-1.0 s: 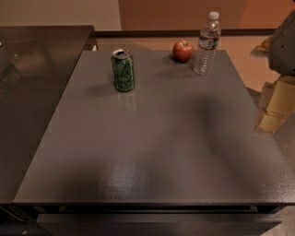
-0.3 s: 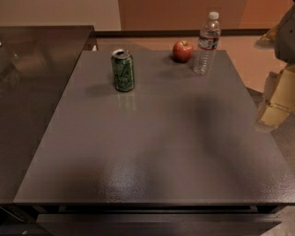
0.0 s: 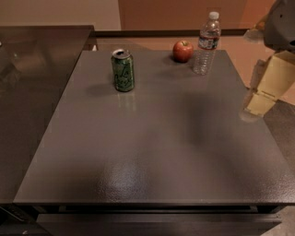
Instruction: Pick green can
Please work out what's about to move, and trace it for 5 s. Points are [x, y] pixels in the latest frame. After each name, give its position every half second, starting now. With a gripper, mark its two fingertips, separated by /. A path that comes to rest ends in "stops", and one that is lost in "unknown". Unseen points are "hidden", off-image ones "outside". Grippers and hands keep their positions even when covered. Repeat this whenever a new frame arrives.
robot gripper: [247, 118]/[247, 36] [222, 109]/[223, 36] [202, 105]/[204, 42] [184, 104]/[187, 51] [169, 101]/[174, 56] [156, 97]/[163, 58] [143, 94]/[152, 60] [133, 90]/[141, 58] [122, 85]/[130, 56] [118, 81]/[124, 57] [117, 77]/[121, 63]

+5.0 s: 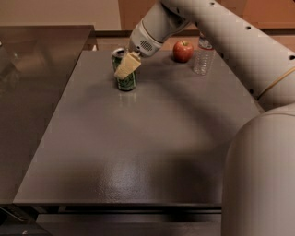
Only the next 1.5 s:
green soda can: [124, 70] [124, 61] [125, 44] [127, 30]
robot gripper: [117, 77]/[121, 63] [116, 68]/[120, 53] [118, 51]/[121, 36] [119, 38]/[123, 23]

